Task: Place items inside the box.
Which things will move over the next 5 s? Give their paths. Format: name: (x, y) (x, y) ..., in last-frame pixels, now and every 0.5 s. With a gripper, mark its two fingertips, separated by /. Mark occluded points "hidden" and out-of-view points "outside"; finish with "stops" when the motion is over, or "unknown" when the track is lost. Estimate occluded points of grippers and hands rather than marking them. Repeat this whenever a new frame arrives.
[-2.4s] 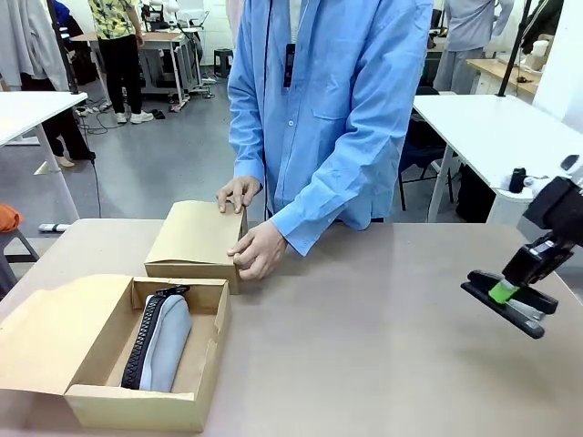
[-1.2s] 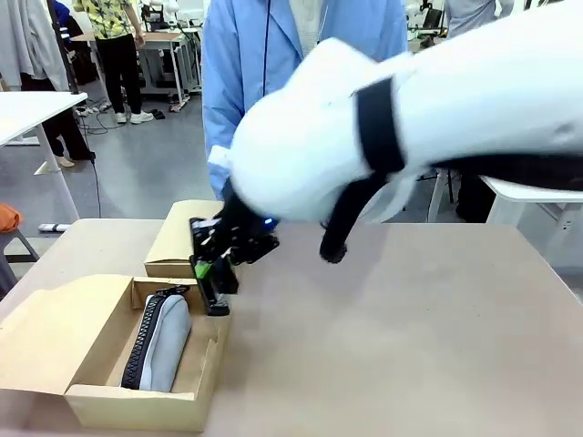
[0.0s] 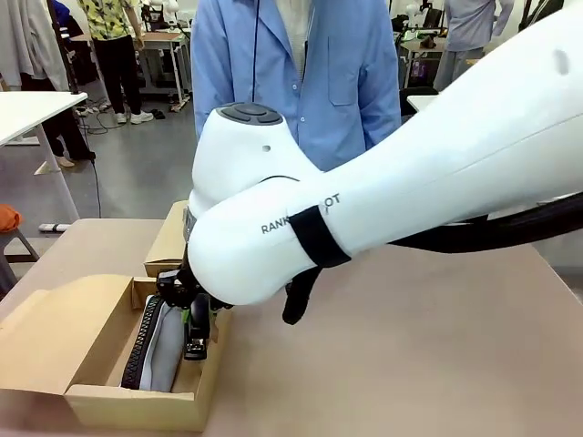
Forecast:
black stapler: (197, 326) (194, 333) (191, 345) stops
robot's right gripper: (204, 319)/(185, 318) (209, 317)/(170, 314) (211, 320)/(166, 316) (218, 309)/(162, 300) (253, 233)/(216, 190) (443, 279)/(446, 229) (474, 253)/(477, 208) (474, 251)/(482, 203) stops

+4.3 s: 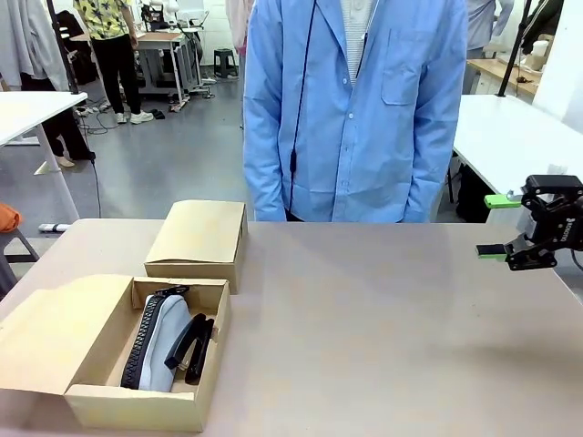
robot's left gripper: outside outside outside outside outside outside outside/(21, 268) (7, 324)/(32, 291) (16, 332)/(41, 299) (6, 332)/(29, 299) (4, 335)/(26, 302)

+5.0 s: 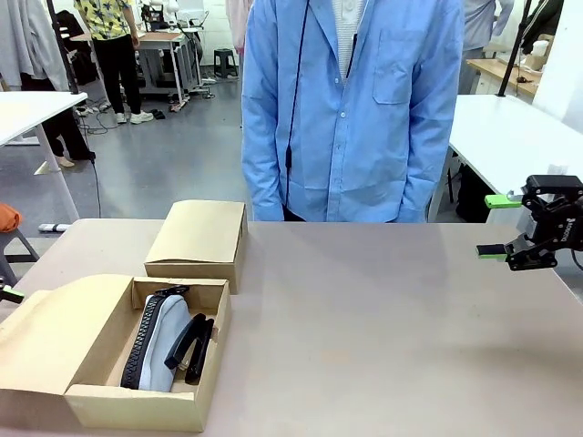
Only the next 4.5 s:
cardboard box with hinged lid: (117, 351) (115, 346) (114, 338) (119, 333) (134, 336) (153, 345) stops
robot's left gripper: (4, 335)/(26, 302) (20, 337)/(47, 303) (15, 300)/(45, 265) (10, 273)/(46, 233) (28, 294)/(76, 247) (86, 371)/(136, 327) (93, 372)/(140, 329) (76, 337)/(119, 292) outside/(41, 235) outside/(42, 262)

